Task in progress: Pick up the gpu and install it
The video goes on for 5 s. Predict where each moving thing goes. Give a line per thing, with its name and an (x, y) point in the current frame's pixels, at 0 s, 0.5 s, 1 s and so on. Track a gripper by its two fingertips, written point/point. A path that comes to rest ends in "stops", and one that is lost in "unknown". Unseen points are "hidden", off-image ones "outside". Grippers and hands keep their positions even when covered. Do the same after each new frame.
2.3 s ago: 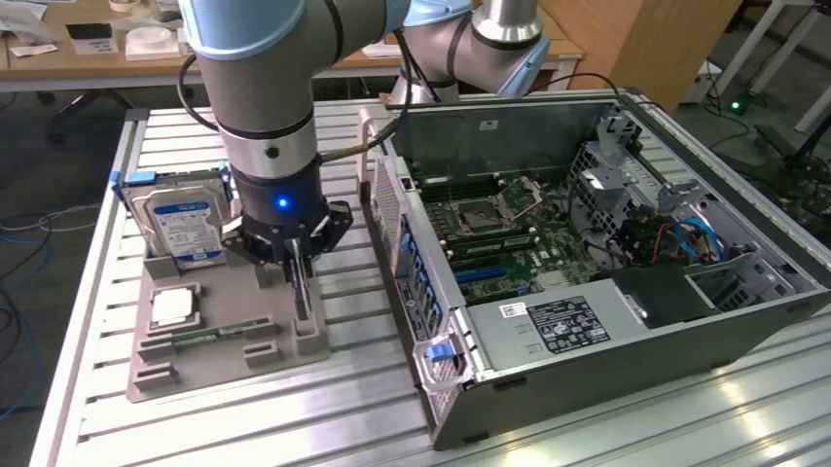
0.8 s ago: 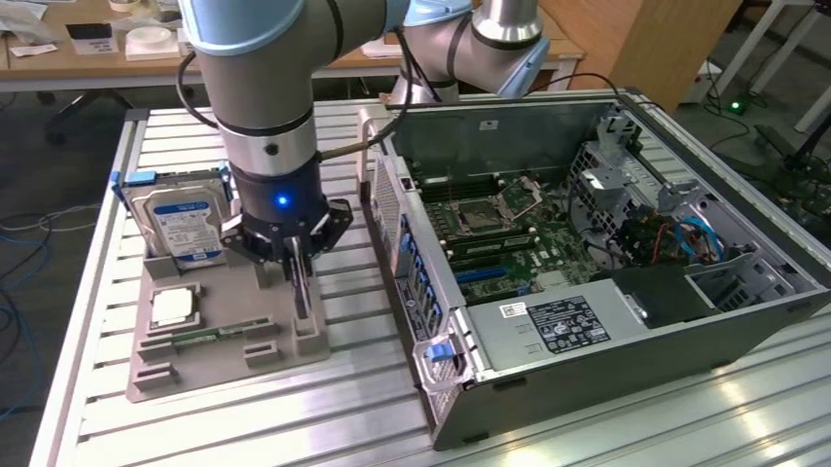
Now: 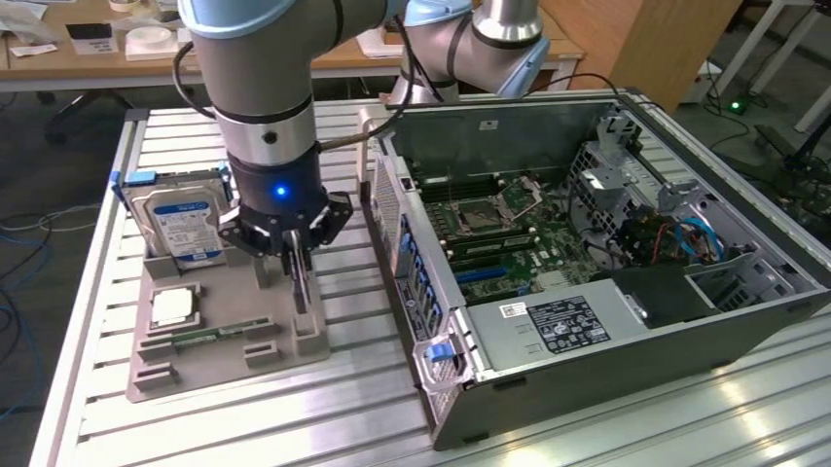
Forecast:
graphics card: (295, 254) (294, 251) (293, 248) (293, 245) (292, 243) (291, 239) (291, 235) (291, 231) (290, 227) (289, 222) (289, 218)
gripper: (304, 268)/(288, 271) (304, 265)/(287, 268) (303, 262)/(287, 265) (303, 260)/(286, 263) (303, 257)/(286, 260) (302, 254)/(285, 257) (302, 250)/(285, 253) (301, 246)/(284, 249) (301, 243)/(284, 246) (301, 239)/(283, 242) (300, 235)/(282, 238)

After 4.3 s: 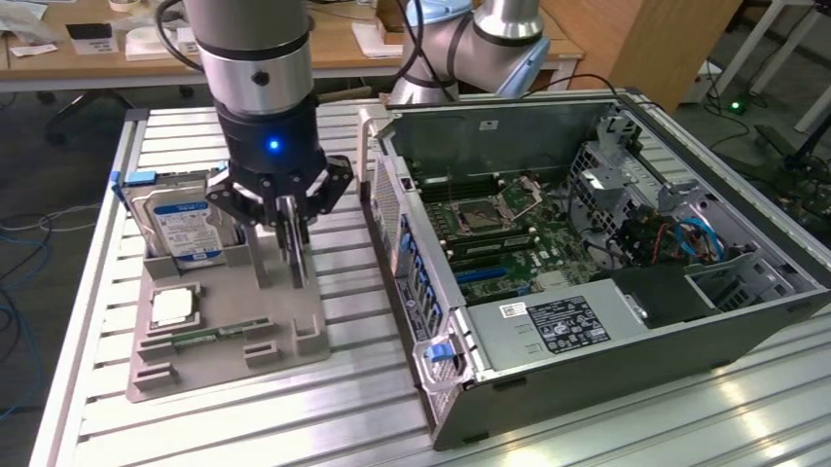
graphics card: (290, 224) (289, 220) (289, 215) (288, 210) (288, 204) (287, 199) (286, 193) (286, 189) (286, 186) stops
gripper: (301, 241)/(283, 244) (300, 237)/(283, 240) (300, 232)/(282, 235) (299, 226)/(281, 229) (299, 221)/(280, 224) (298, 215)/(279, 218) (297, 210)/(278, 213) (297, 206)/(278, 209) (296, 201)/(277, 204) stops

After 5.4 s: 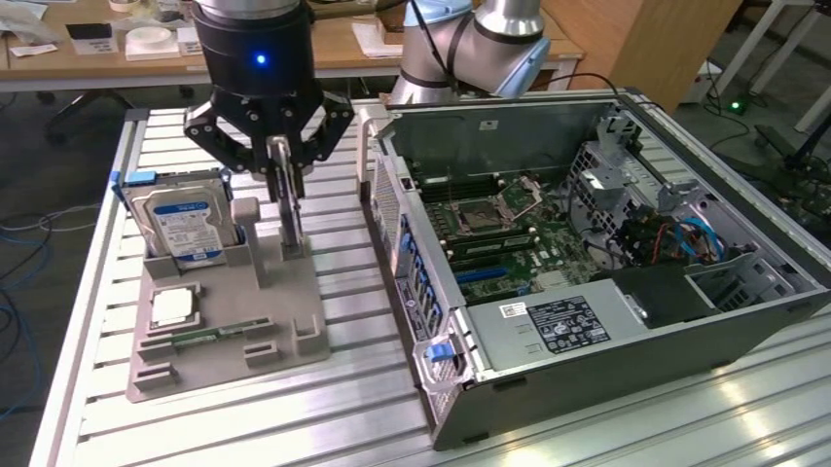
graphics card: (284, 179) (283, 169) (281, 159) (280, 148) (279, 139) (278, 136) (279, 135) (282, 134) (298, 133) (314, 132) (328, 131)
gripper: (296, 195)/(276, 198) (295, 186)/(275, 189) (294, 175)/(273, 178) (292, 165)/(271, 167) (291, 155)/(270, 158) (291, 152)/(269, 154) (291, 151)/(269, 154) (294, 151)/(273, 153) (311, 149)/(289, 152) (322, 148)/(301, 151) (335, 147)/(315, 149)

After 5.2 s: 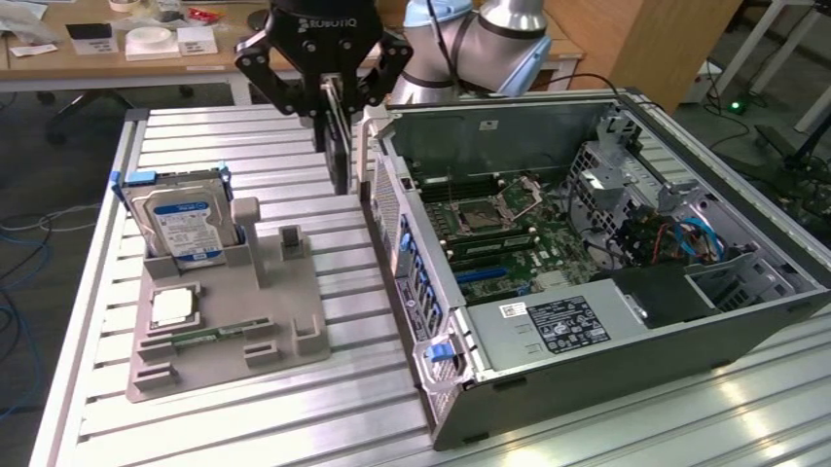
graphics card: (334, 131) (349, 130) (363, 130) (378, 129) (394, 128) (410, 127) (427, 126) (440, 125) (455, 123) (472, 122) (487, 121)
gripper: (341, 147)/(321, 149) (354, 146)/(334, 148) (367, 145)/(348, 147) (381, 143)/(362, 145) (395, 142)/(376, 144) (410, 141)/(391, 143) (424, 140)/(406, 142) (438, 139)/(420, 140) (452, 138)/(434, 139) (466, 136)/(448, 138) (479, 135)/(462, 137)

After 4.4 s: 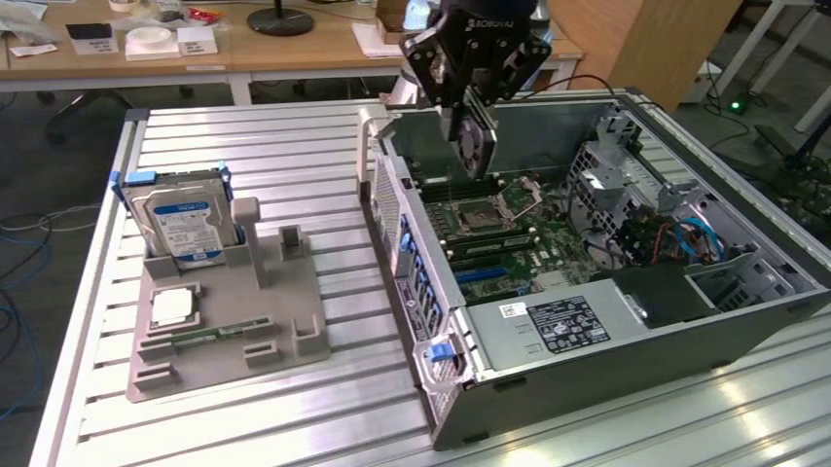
graphics card: (469, 122) (484, 121) (498, 120) (510, 119) (522, 118) (534, 117) (546, 115) (556, 114) (565, 113) (573, 112) (579, 112)
gripper: (463, 137)/(446, 138) (476, 136)/(459, 137) (489, 134)/(473, 136) (502, 133)/(486, 135) (515, 132)/(499, 134) (527, 131)/(511, 133) (539, 130)/(523, 132) (549, 130)/(534, 131) (559, 129)/(545, 130) (570, 128)/(556, 129) (577, 127)/(563, 128)

